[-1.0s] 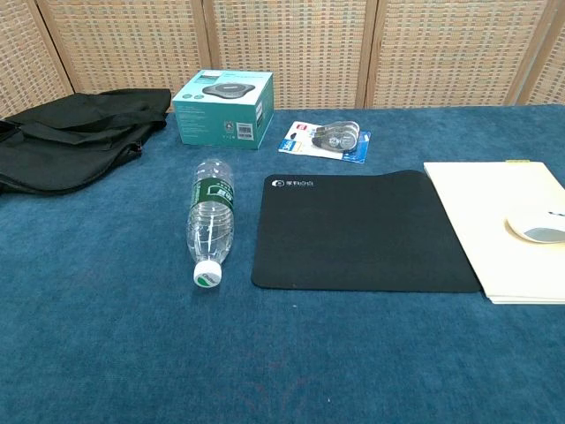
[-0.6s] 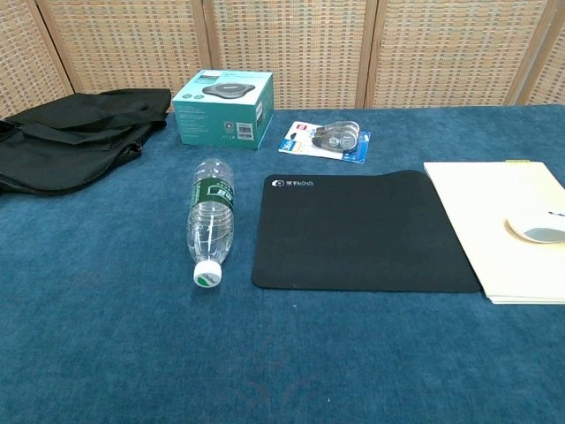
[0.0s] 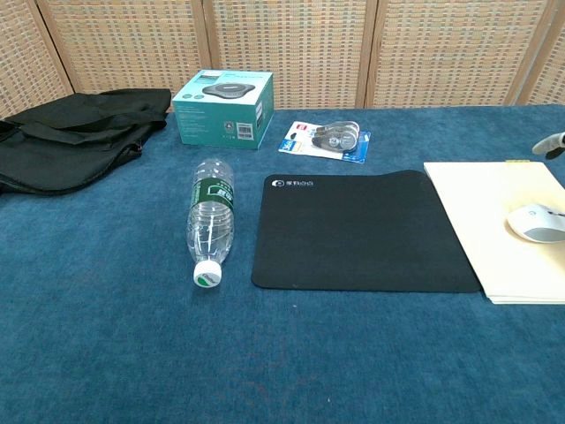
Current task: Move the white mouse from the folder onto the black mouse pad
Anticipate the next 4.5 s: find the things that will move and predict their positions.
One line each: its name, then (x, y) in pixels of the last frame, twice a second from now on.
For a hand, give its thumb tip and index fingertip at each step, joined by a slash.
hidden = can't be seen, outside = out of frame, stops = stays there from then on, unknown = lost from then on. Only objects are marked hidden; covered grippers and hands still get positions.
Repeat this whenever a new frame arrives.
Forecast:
white computer mouse: (540, 226) (540, 226) (540, 226) (534, 201) (426, 160) (366, 199) (361, 233) (353, 244) stops
silver five-fingered robot hand: (563, 199)/(534, 150) (562, 227)/(522, 180) (554, 241)/(521, 200) (545, 218)/(517, 182) (446, 174)/(404, 146) (392, 205)/(340, 194) (389, 230)/(331, 230) (391, 230)/(297, 238) (431, 166)/(333, 136) (563, 75)/(533, 38)

